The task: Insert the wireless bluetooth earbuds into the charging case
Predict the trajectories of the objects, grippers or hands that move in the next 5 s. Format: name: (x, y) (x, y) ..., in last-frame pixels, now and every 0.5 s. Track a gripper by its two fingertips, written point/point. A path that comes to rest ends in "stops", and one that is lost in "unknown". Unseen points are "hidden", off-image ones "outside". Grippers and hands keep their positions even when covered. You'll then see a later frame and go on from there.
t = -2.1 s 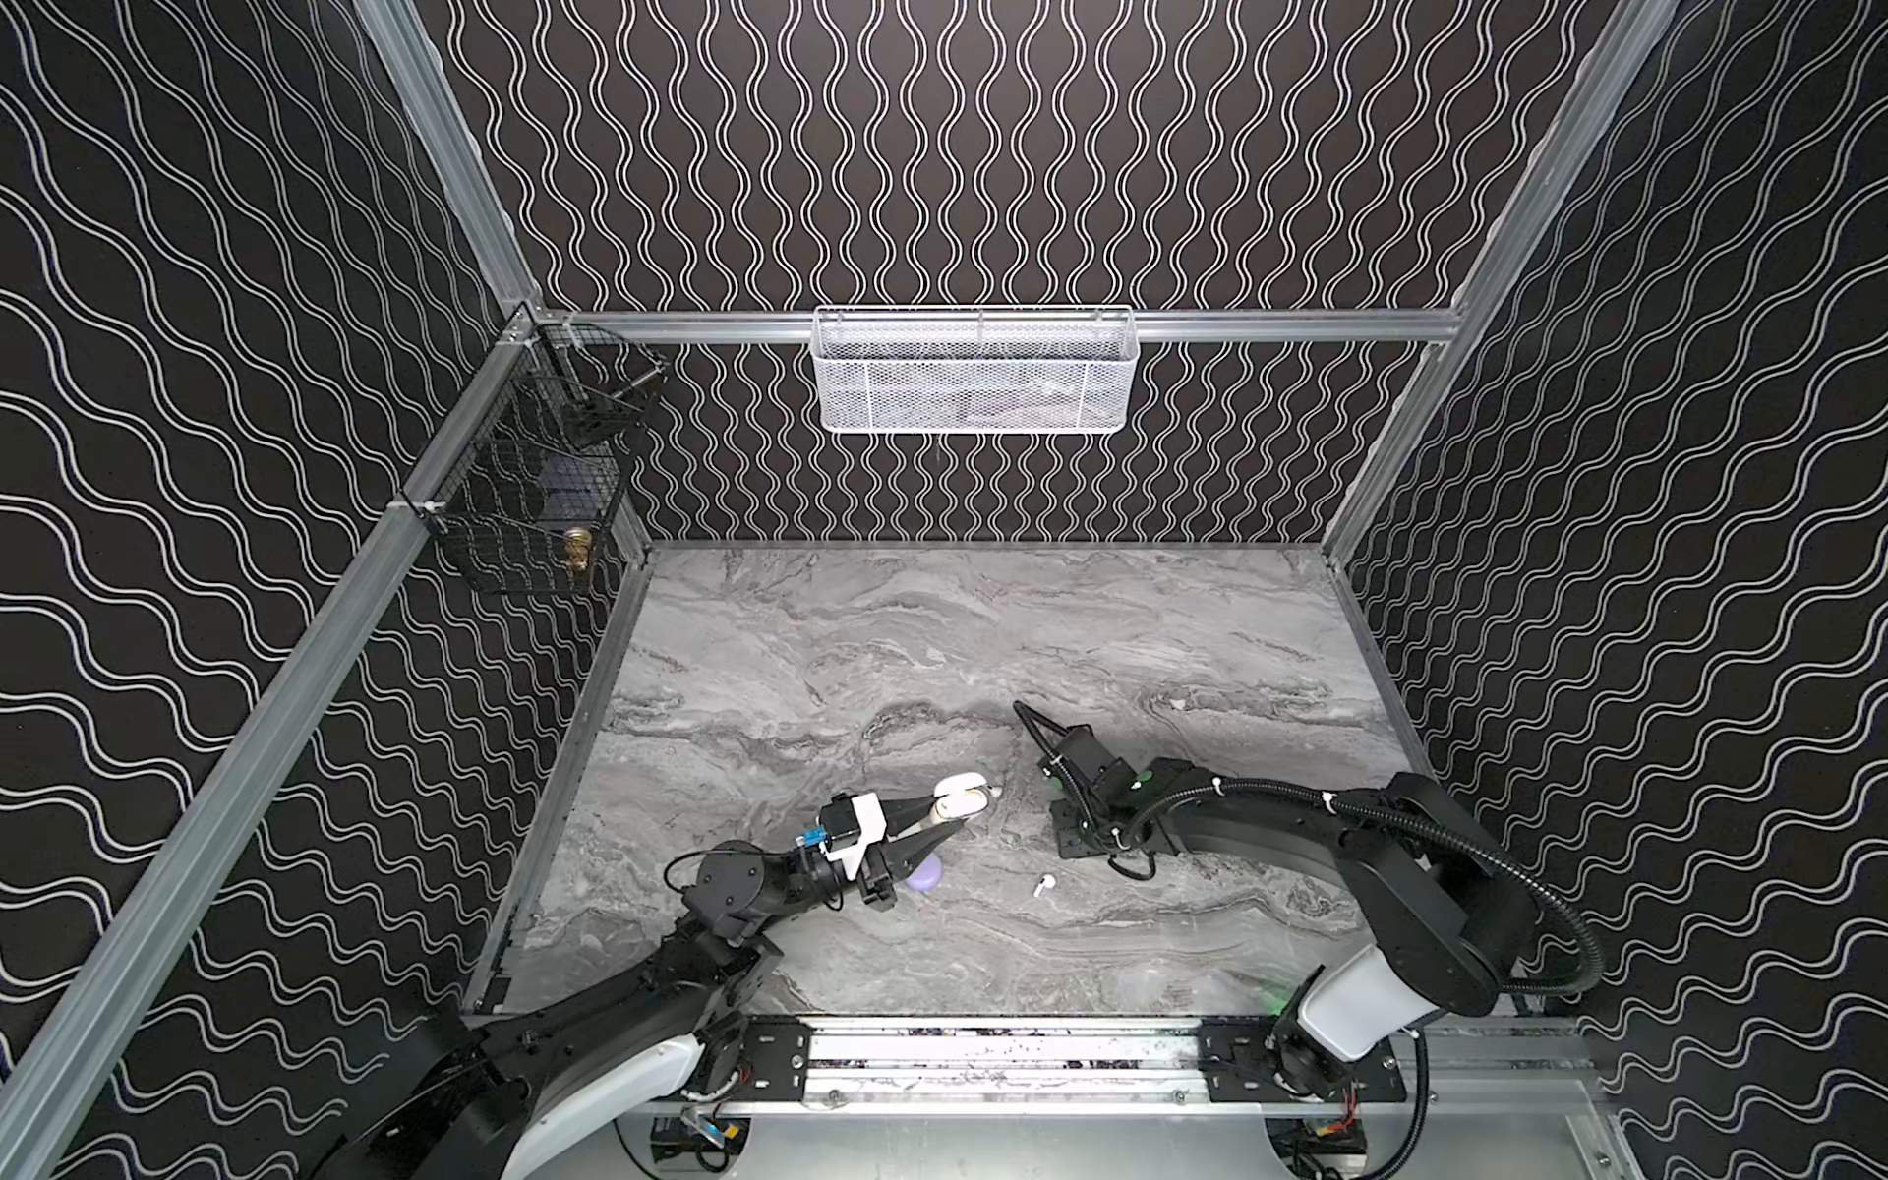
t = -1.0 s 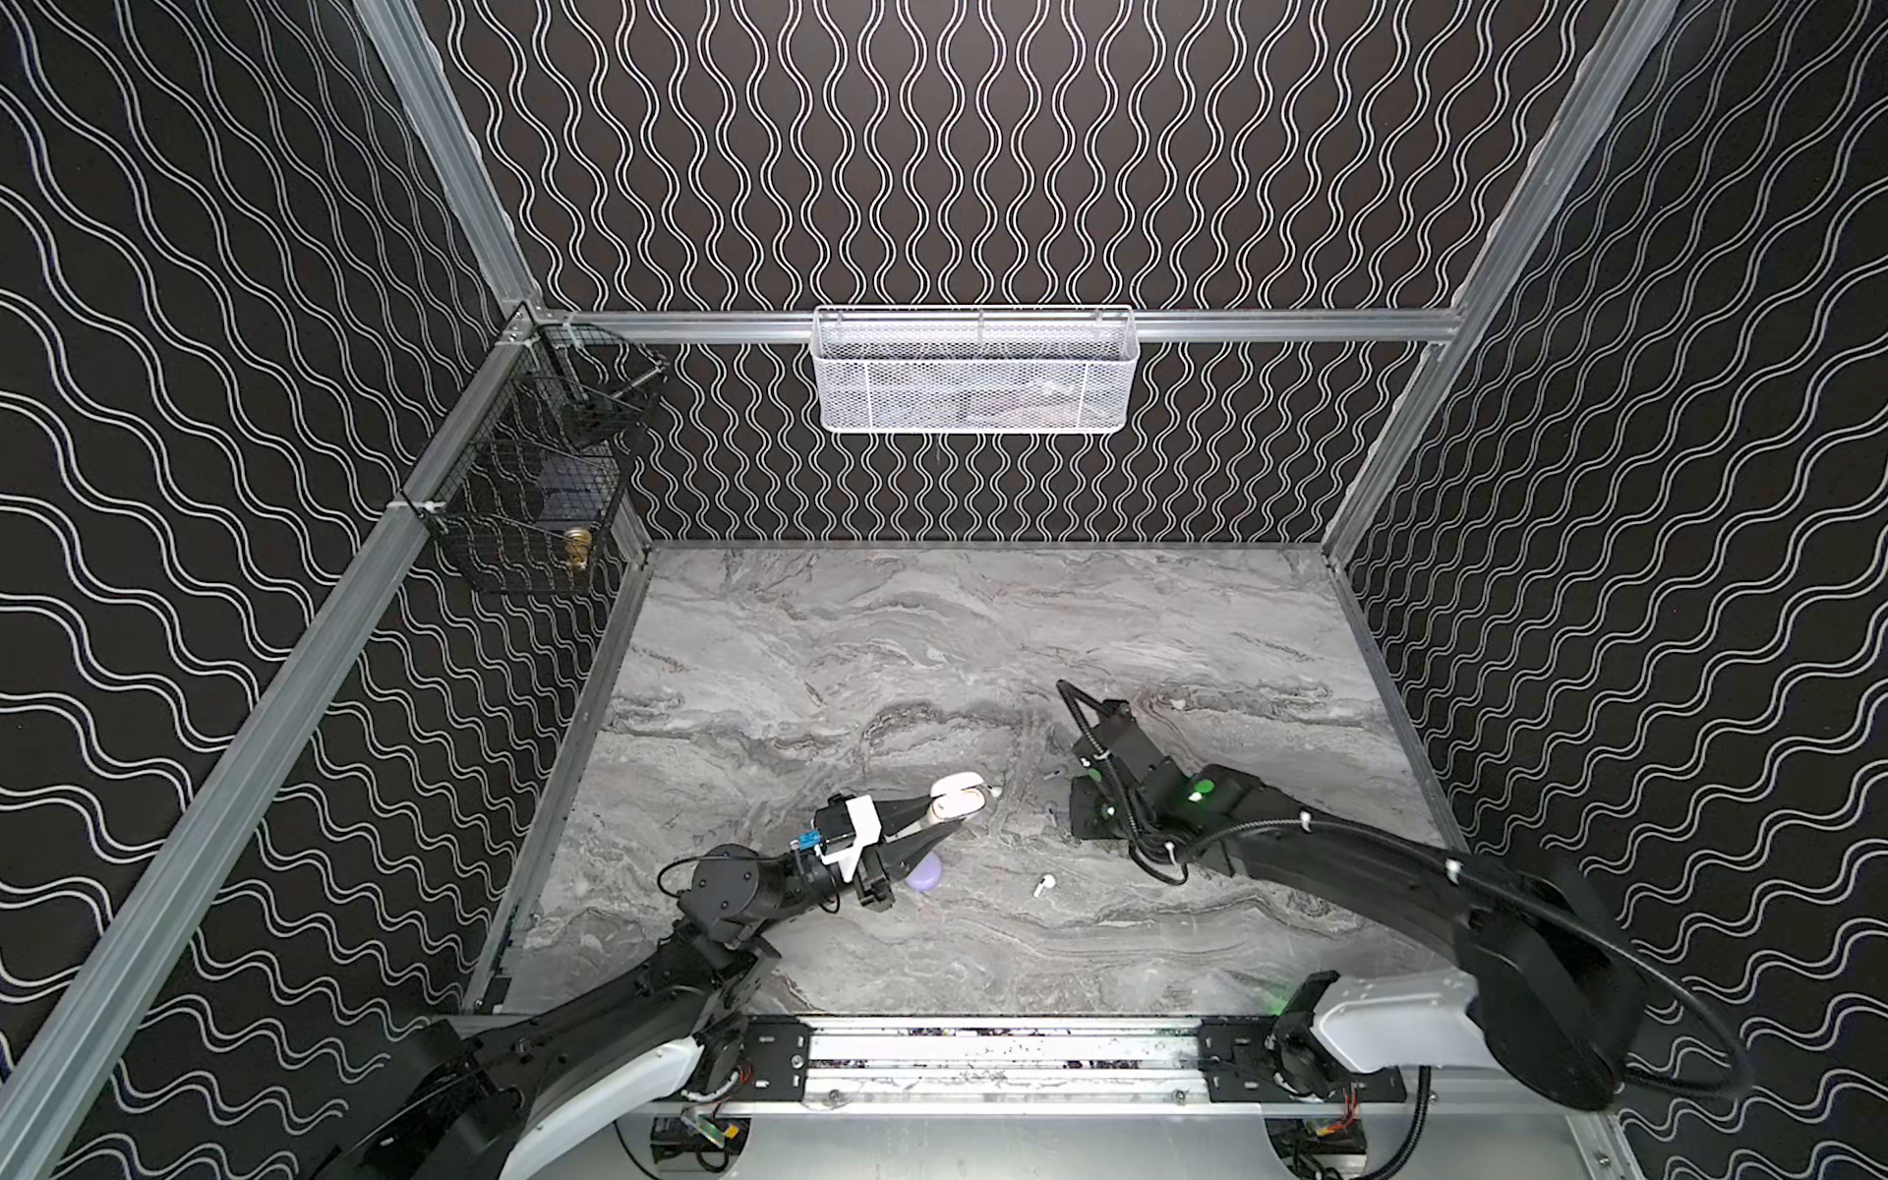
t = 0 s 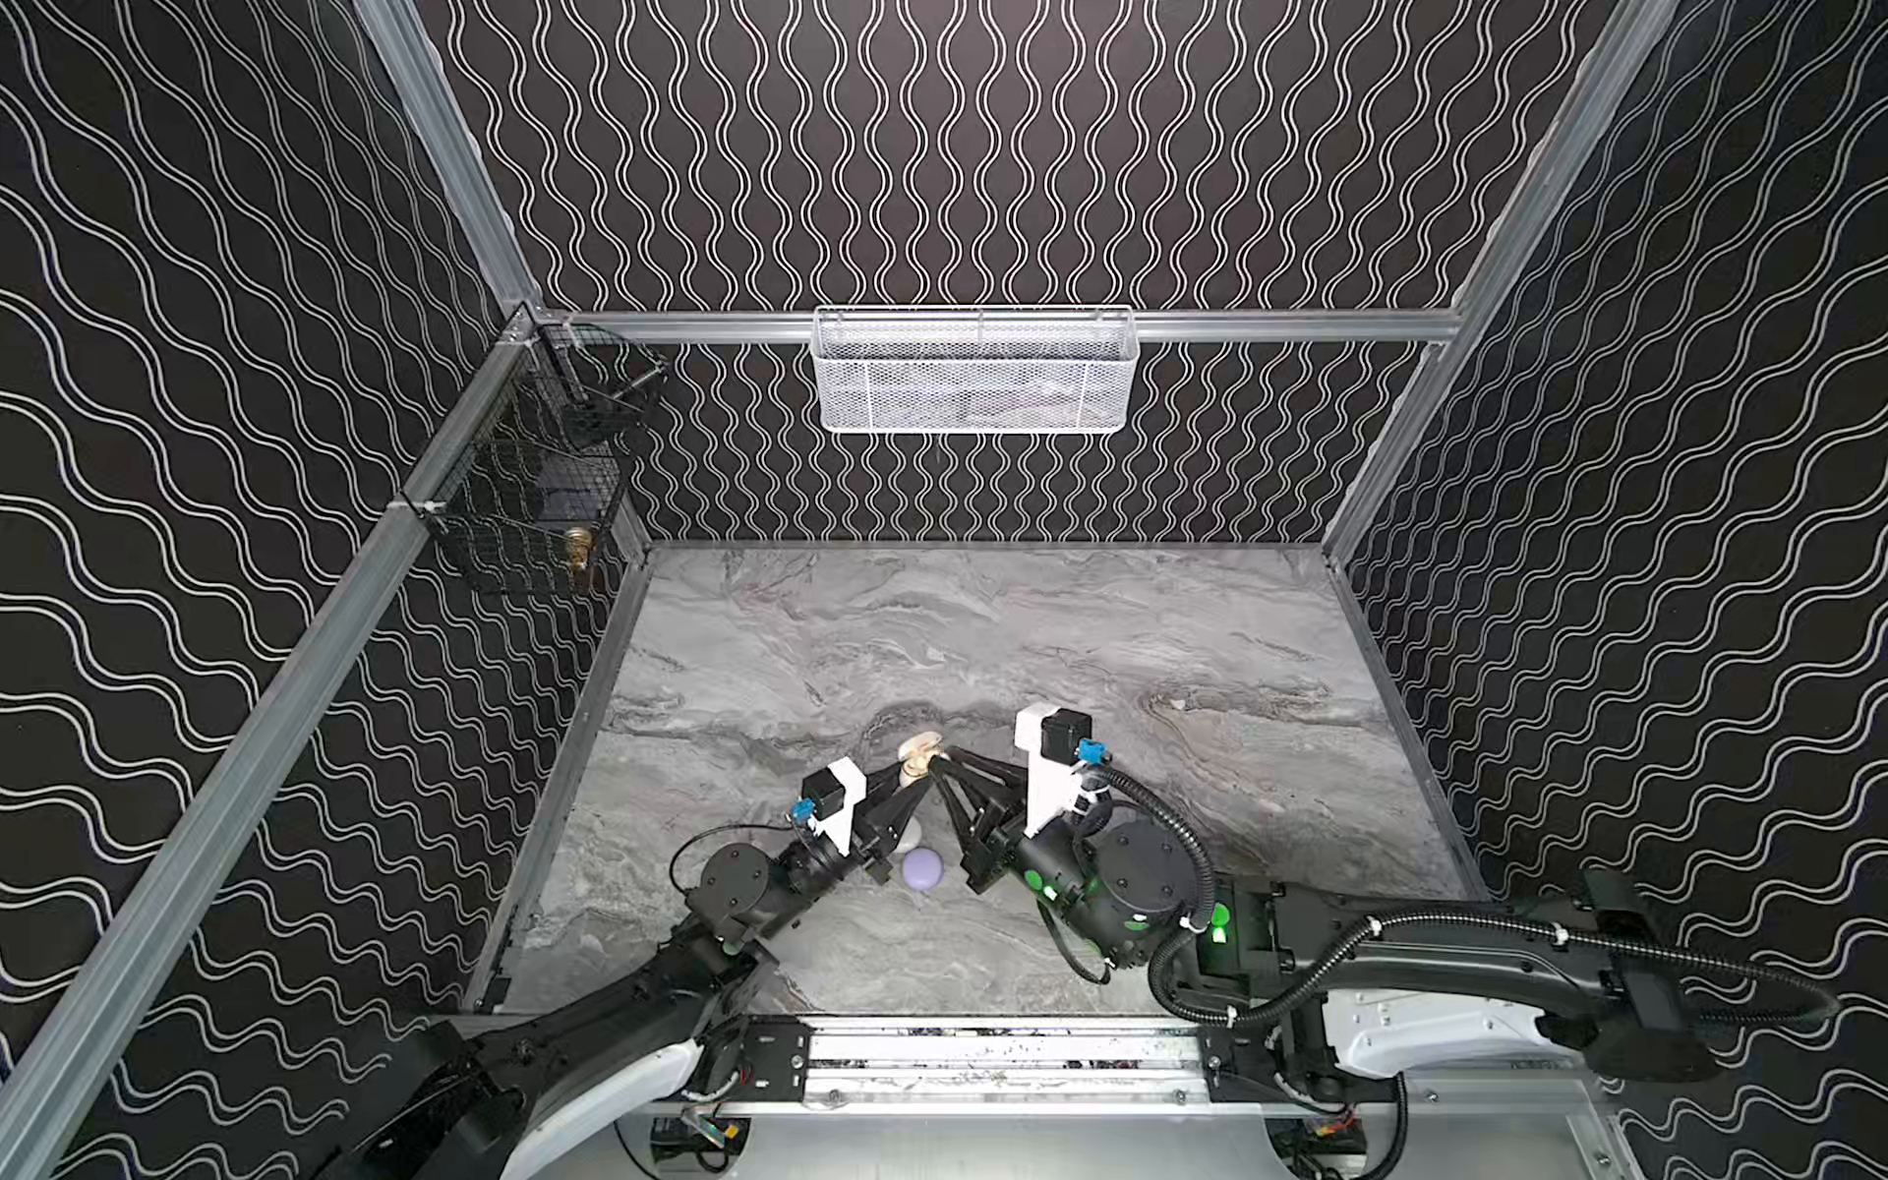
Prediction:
robot's right gripper: (937, 756)/(948, 750) (943, 737)/(953, 733) (934, 759)/(942, 755) (923, 758)/(931, 755) (924, 764)/(932, 760) (921, 771)/(929, 768) (926, 788)/(935, 784) (919, 805)/(945, 792) (957, 786)/(961, 784) (920, 795)/(922, 794) (939, 800)/(944, 796)

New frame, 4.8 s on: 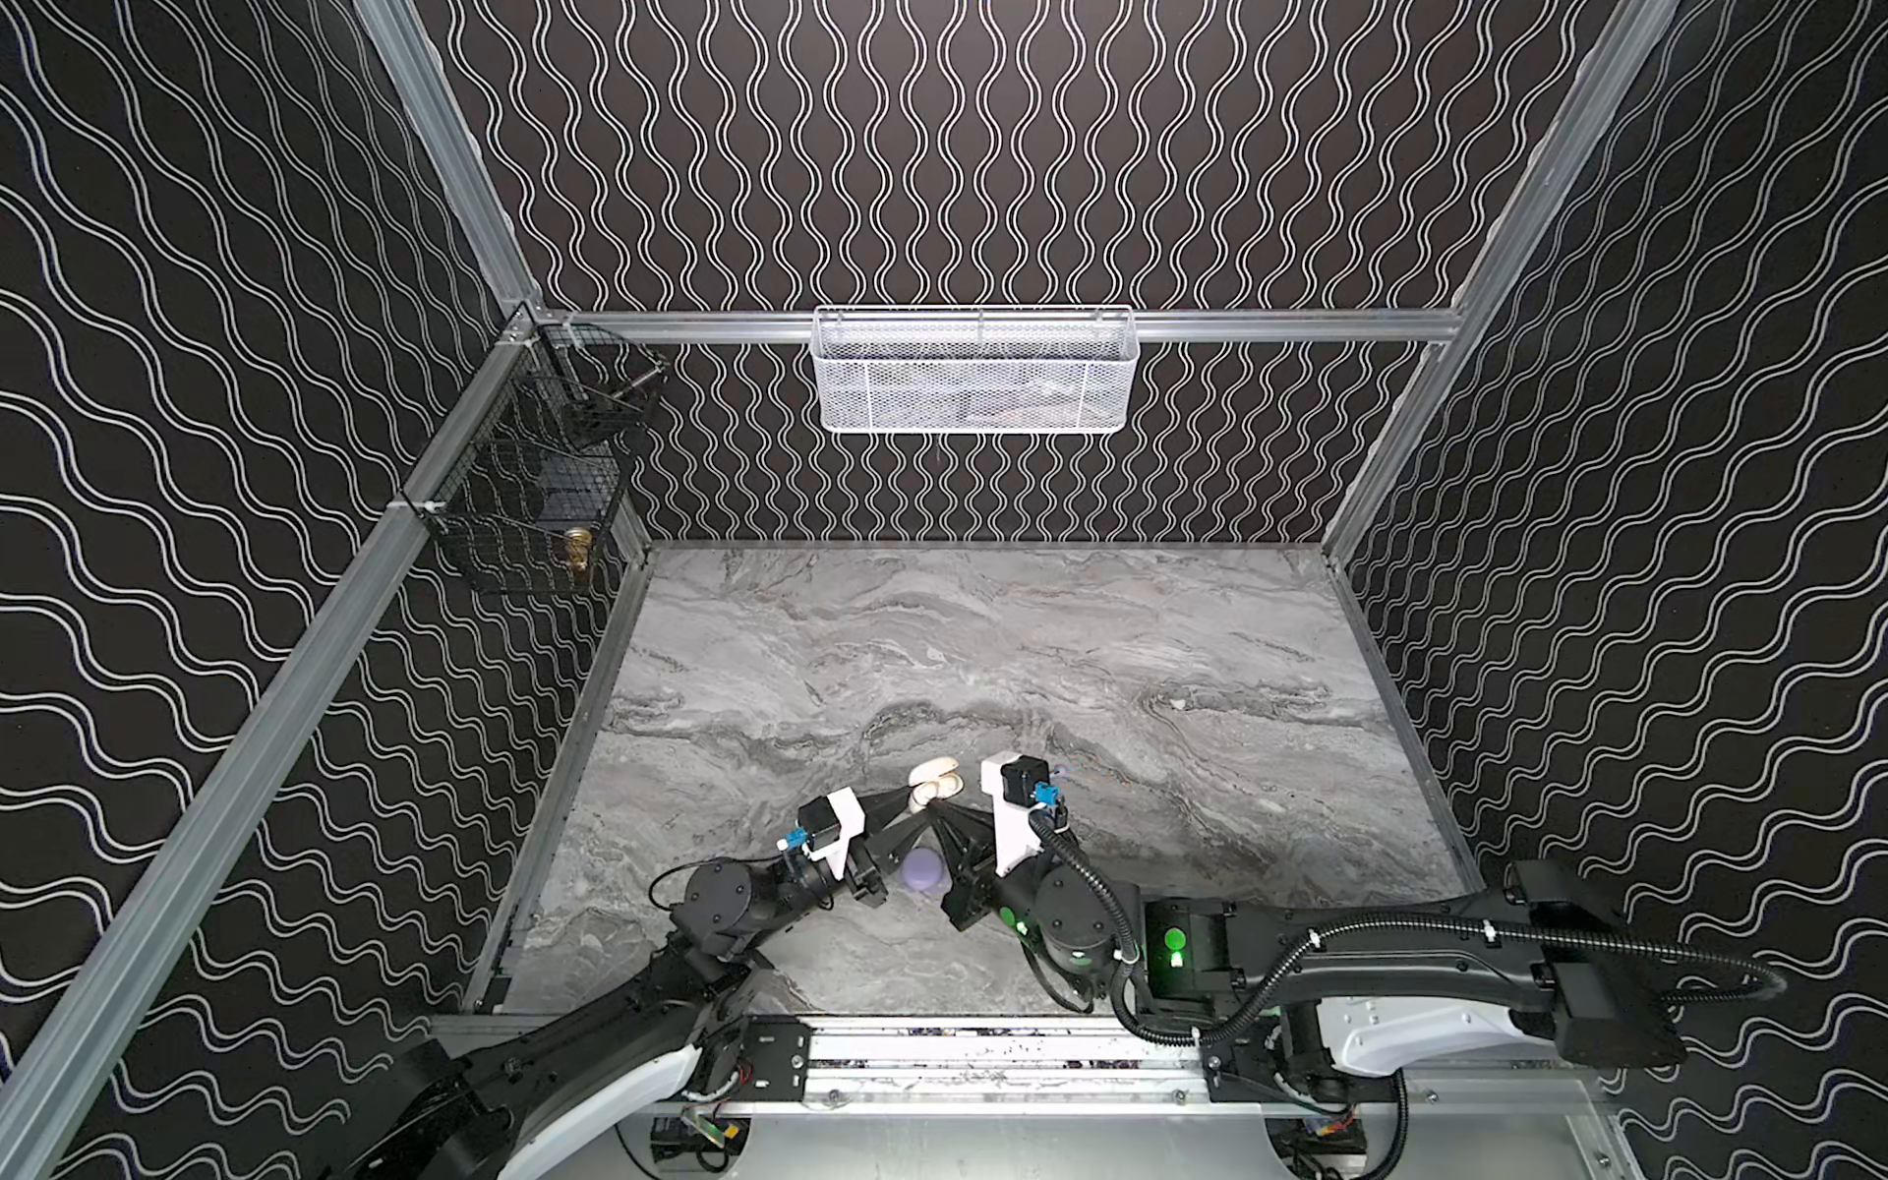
cream charging case: (932, 782) (935, 782) (941, 782) (941, 797) (916, 758) (840, 713) (854, 725) (868, 736) stops
robot's left gripper: (929, 790)/(937, 804) (931, 790)/(939, 804) (937, 789)/(945, 804) (941, 800)/(948, 814) (913, 749)/(923, 758) (828, 729)/(838, 726) (853, 750)/(860, 746) (861, 741)/(872, 735) (813, 753)/(862, 727) (771, 748)/(827, 723) (758, 743)/(815, 719)
robot's right gripper: (931, 804)/(933, 803) (964, 757)/(977, 750) (922, 702)/(951, 693) (915, 766)/(934, 757) (994, 763)/(1024, 754) (964, 824)/(1014, 804) (920, 875)/(984, 847) (900, 890)/(962, 860) (890, 902)/(951, 869) (901, 891)/(951, 866) (915, 875)/(948, 860)

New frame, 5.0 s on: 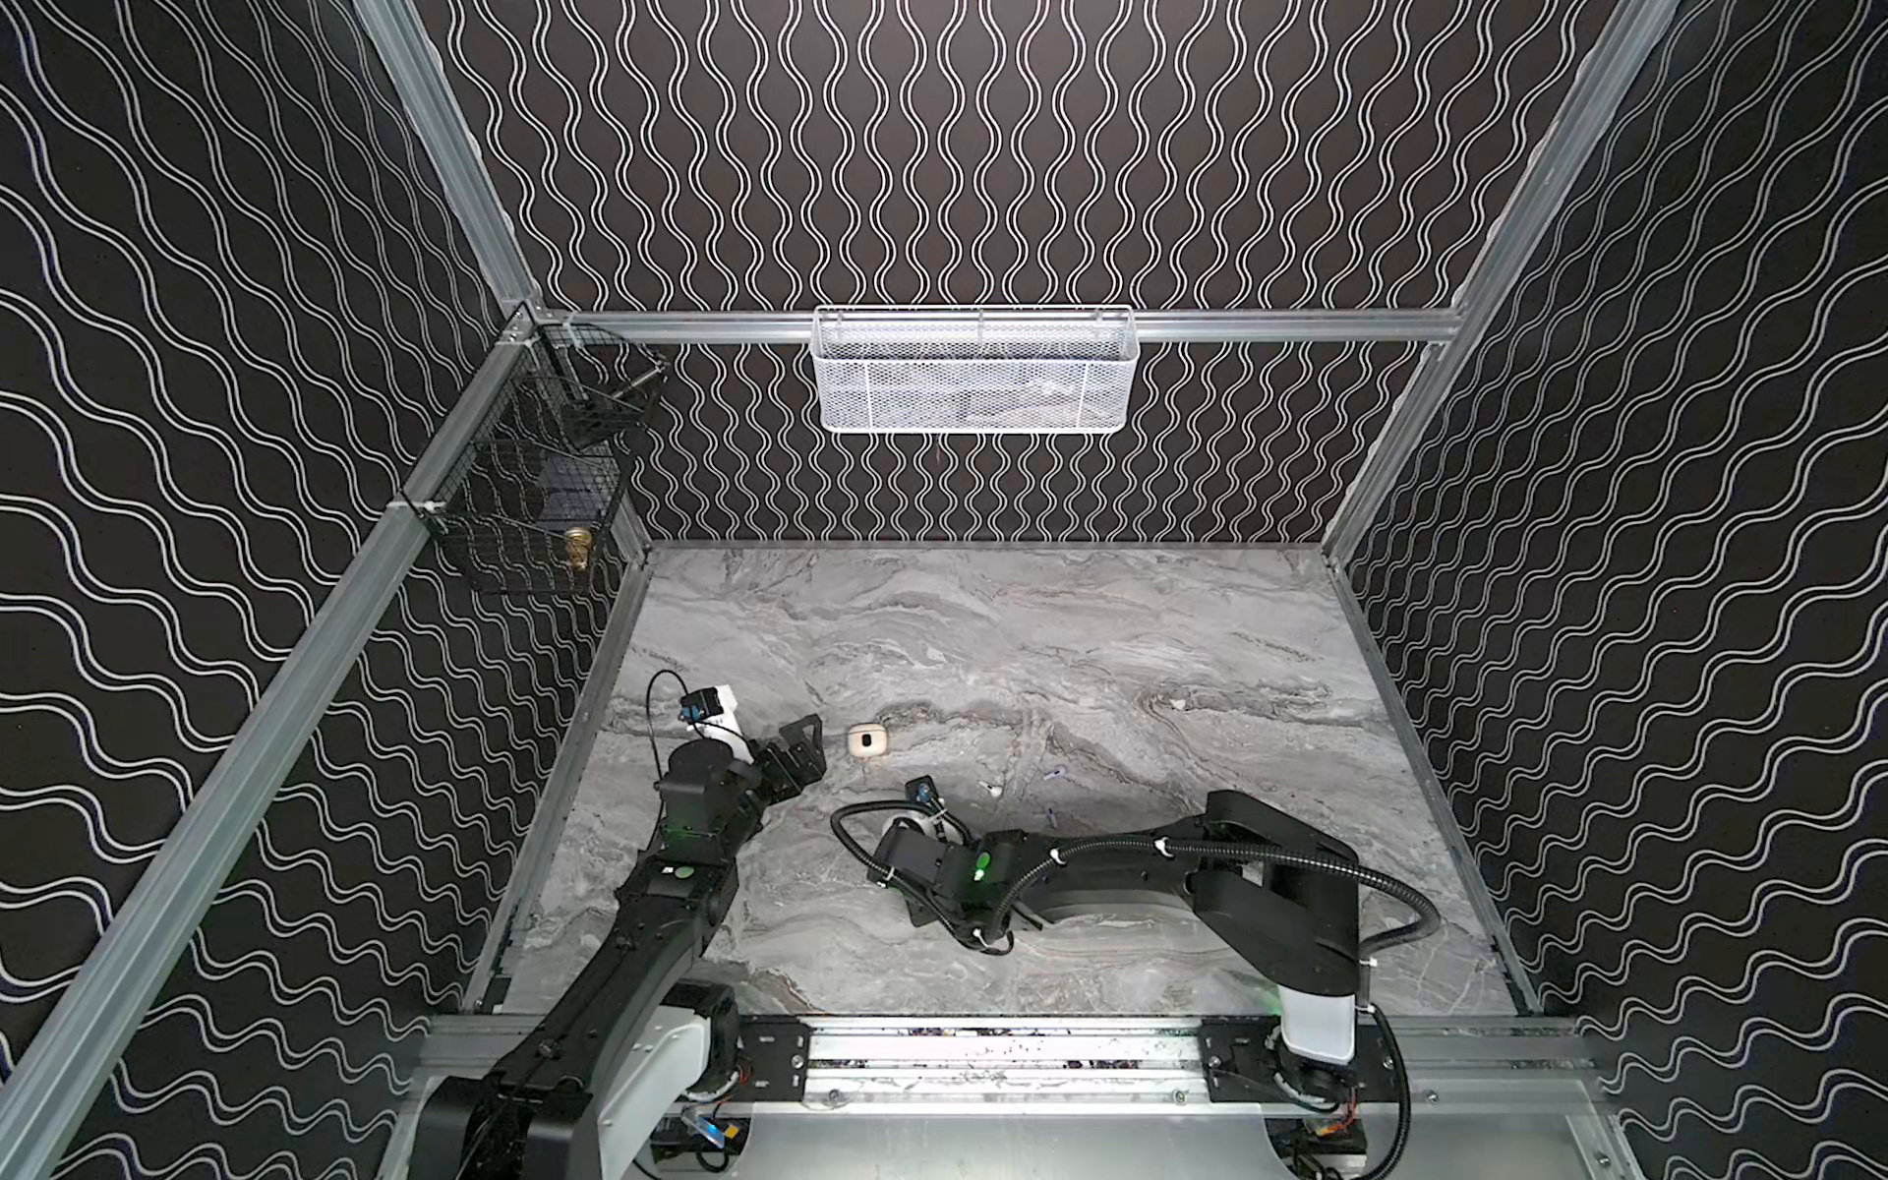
robot's left gripper: (758, 743)/(815, 719) (773, 739)/(826, 720) (779, 732)/(834, 717) (781, 730)/(835, 716) (782, 730)/(835, 717) (783, 730)/(836, 717) (784, 730)/(837, 717) (784, 730)/(837, 717) (750, 672)/(813, 660) (784, 714)/(832, 718) (827, 717)/(857, 731)
robot's right gripper: (915, 875)/(948, 860) (959, 873)/(998, 861) (939, 895)/(987, 876) (920, 897)/(971, 876) (930, 874)/(984, 852) (935, 879)/(978, 861) (934, 875)/(971, 859) (933, 870)/(966, 856) (938, 775)/(972, 758) (949, 722)/(979, 687) (946, 749)/(970, 708)

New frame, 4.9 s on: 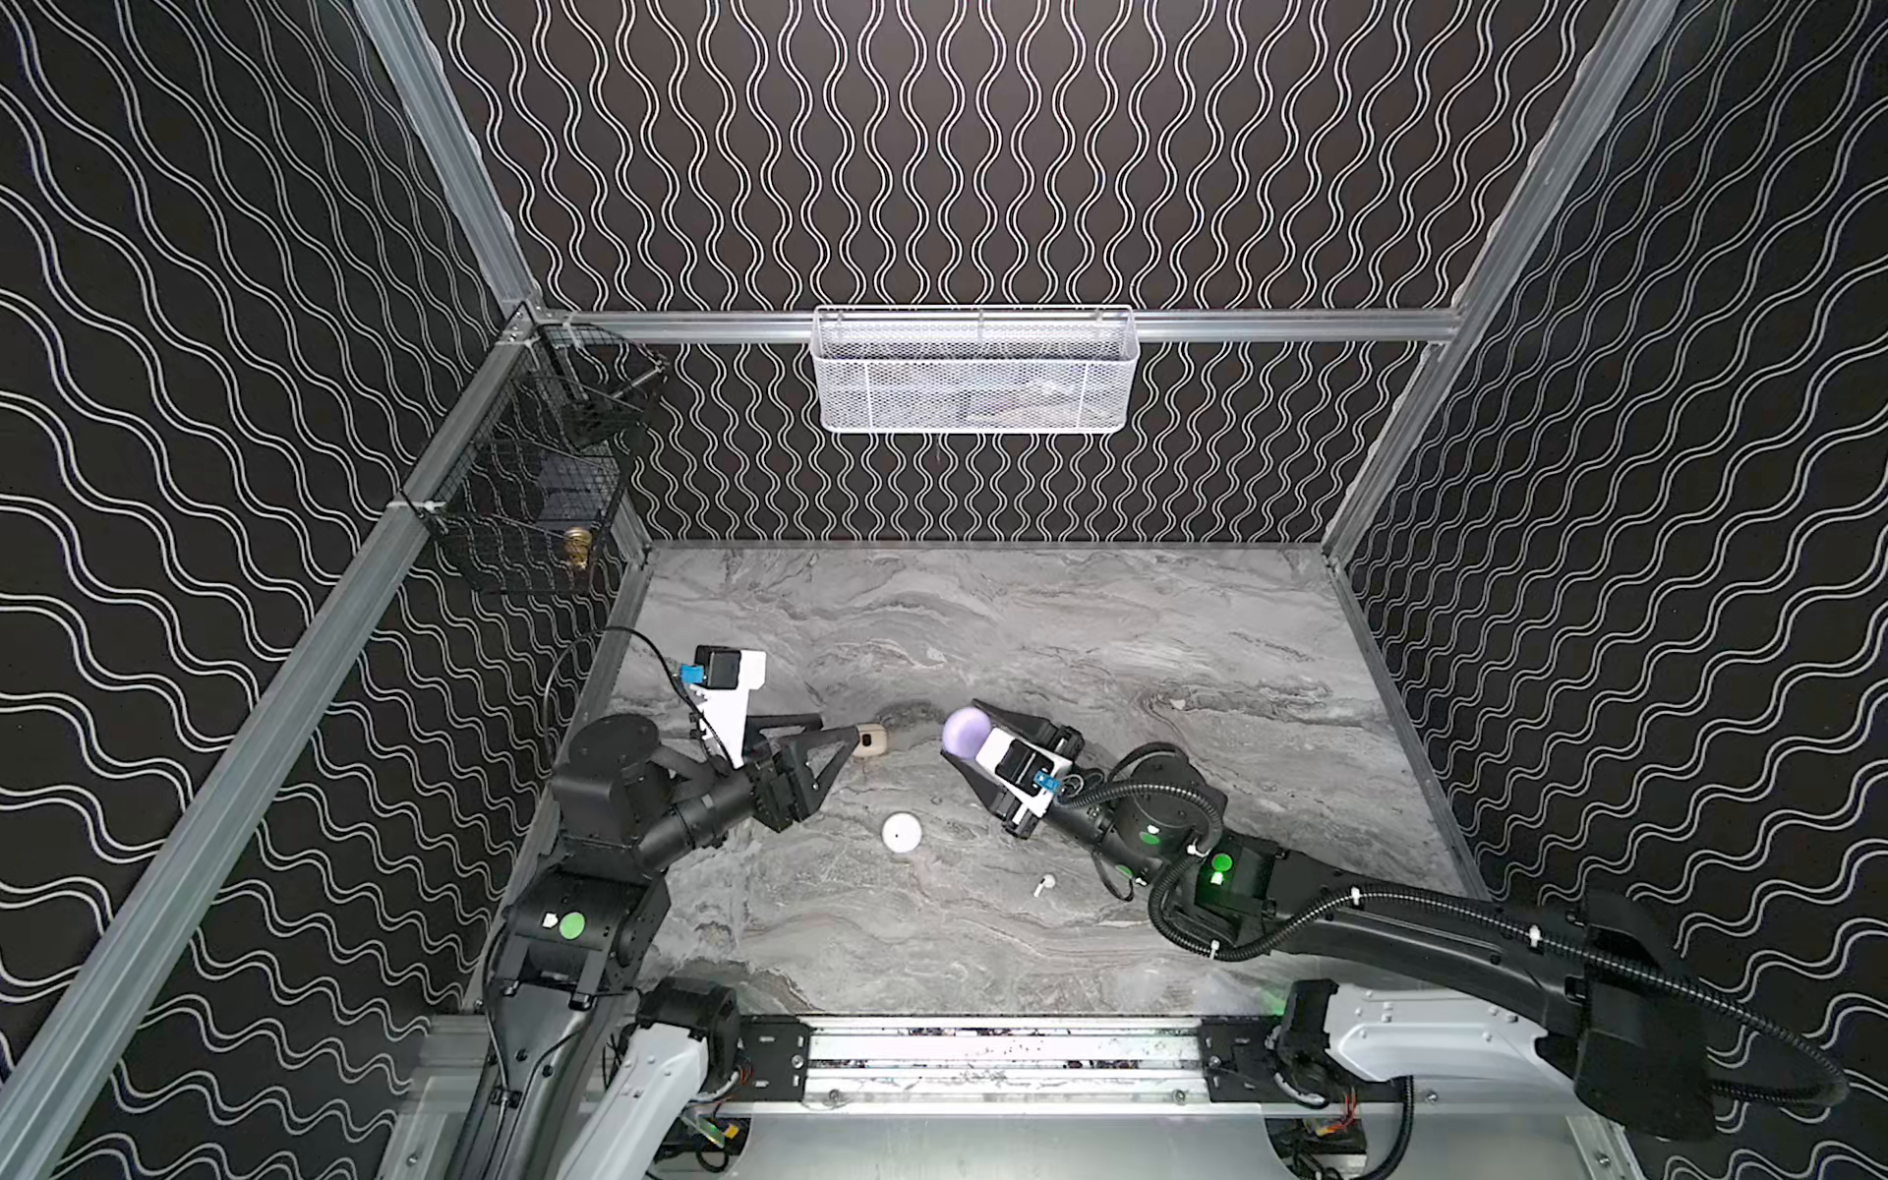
purple charging case: (965, 732) (953, 740) (928, 745) (921, 749) (911, 745) (897, 746) (900, 752) (892, 755) (896, 750) (902, 744) (917, 749)
robot's left gripper: (822, 720)/(855, 732) (831, 726)/(860, 742) (863, 740)/(890, 755) (886, 751)/(915, 767) (887, 751)/(910, 764) (881, 759)/(905, 773) (889, 765)/(900, 772) (896, 759)/(915, 772) (881, 761)/(899, 773) (892, 764)/(901, 771) (930, 740)/(938, 752)
robot's right gripper: (948, 747)/(972, 707) (934, 758)/(956, 714) (913, 769)/(931, 726) (908, 770)/(924, 726) (893, 768)/(909, 724) (883, 768)/(898, 725) (883, 772)/(898, 729) (877, 777)/(892, 733) (870, 772)/(885, 728) (879, 777)/(895, 730) (982, 767)/(1007, 727)

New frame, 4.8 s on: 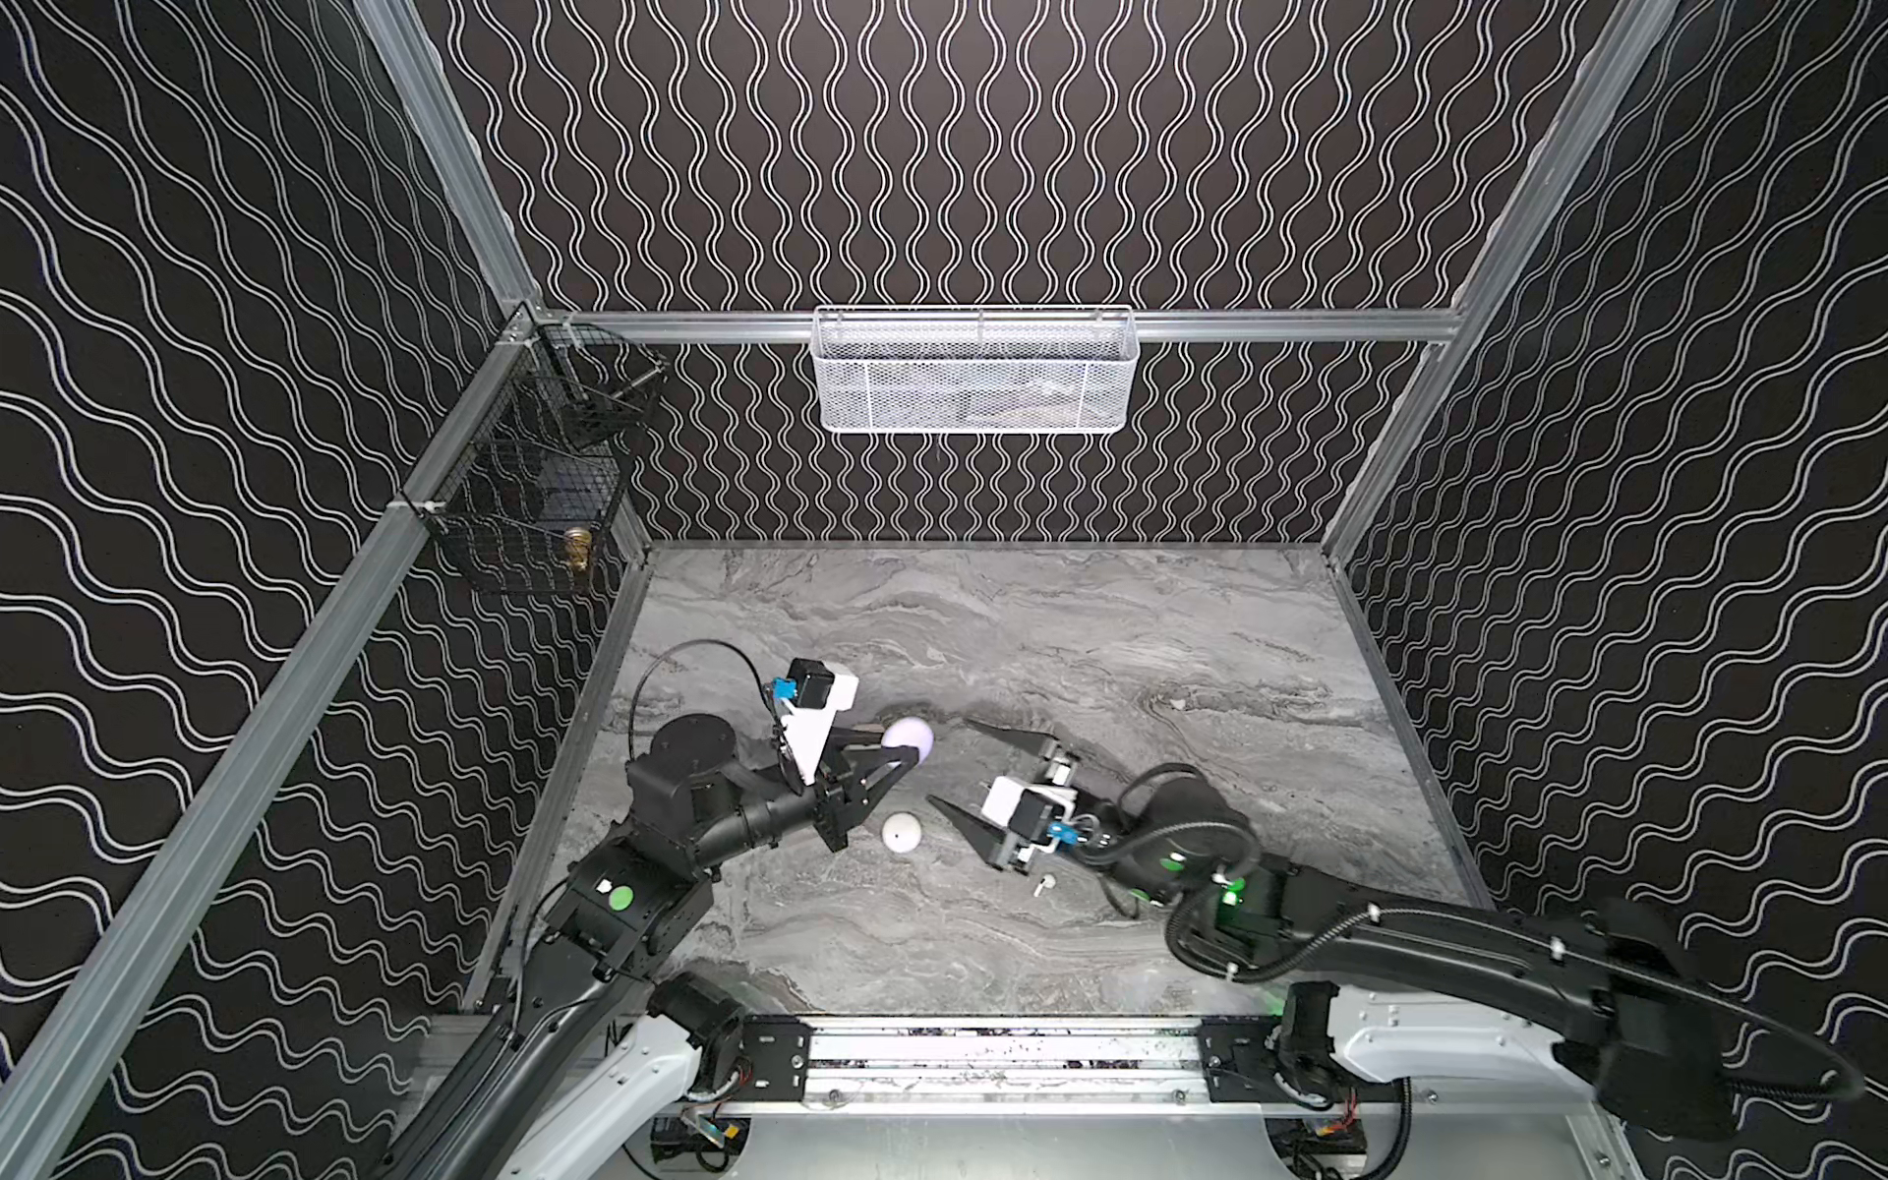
purple charging case: (906, 740) (935, 762) (960, 778) (968, 774) (973, 780) (957, 765) (945, 756) stops
robot's left gripper: (908, 744)/(917, 753) (951, 760)/(956, 773) (958, 772)/(963, 789) (967, 771)/(971, 787) (970, 783)/(974, 799) (953, 766)/(959, 779) stops
robot's right gripper: (935, 791)/(968, 724) (1011, 743)/(1035, 708) (988, 775)/(1010, 732) (969, 771)/(990, 727) (971, 736)/(1003, 692) (1043, 703)/(1082, 699) (1034, 788)/(1070, 786) (1030, 824)/(1057, 820) (1030, 825)/(1054, 822) (1033, 823)/(1054, 821) (1032, 809)/(1065, 806)

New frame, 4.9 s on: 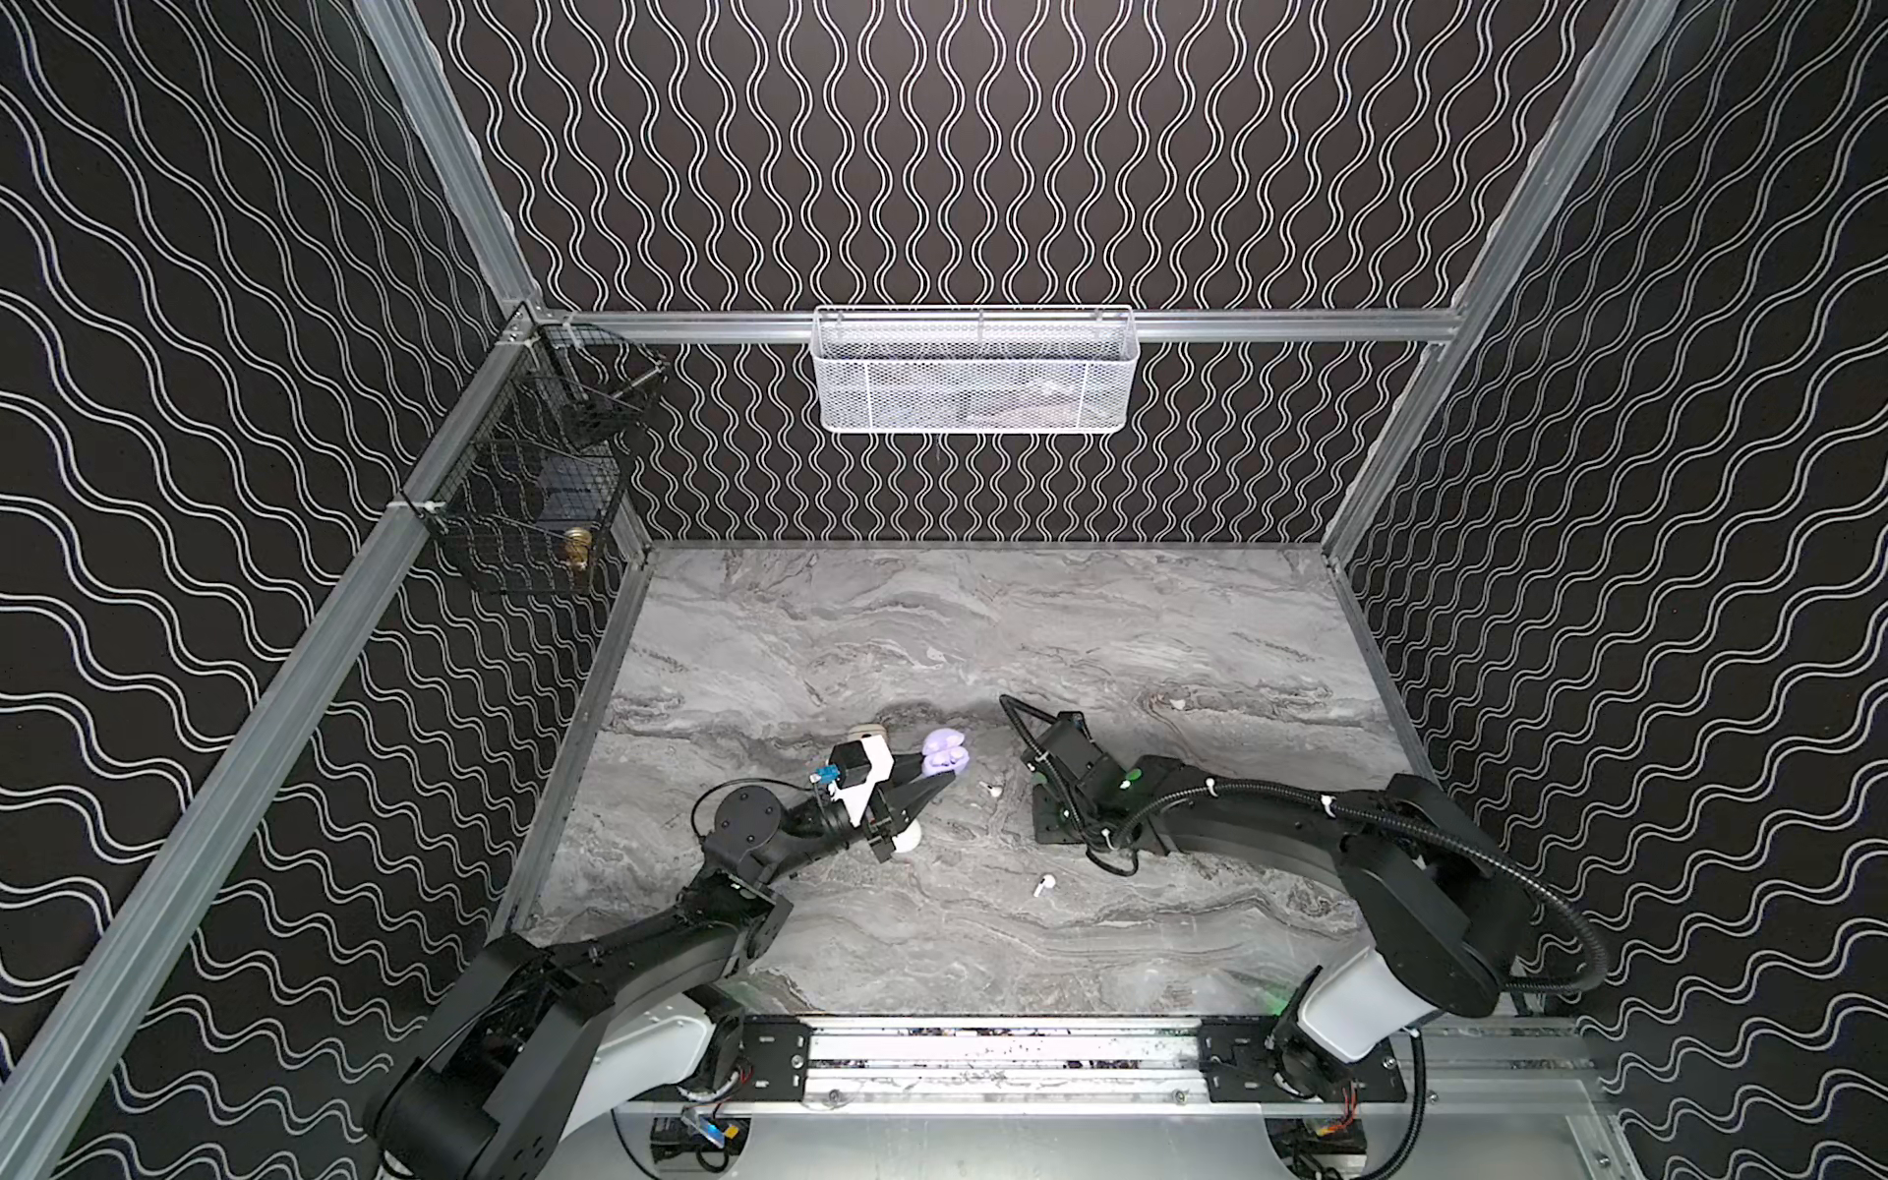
robot's right gripper: (1036, 811)/(1069, 808) (1032, 810)/(1063, 806) (1037, 808)/(1059, 805) (1041, 807)/(1056, 805) (1045, 807)/(1054, 806) (1033, 746)/(1042, 746) (978, 748)/(989, 746) (959, 759)/(969, 756) (956, 755)/(967, 753) (968, 742)/(979, 740) (953, 740)/(964, 738)

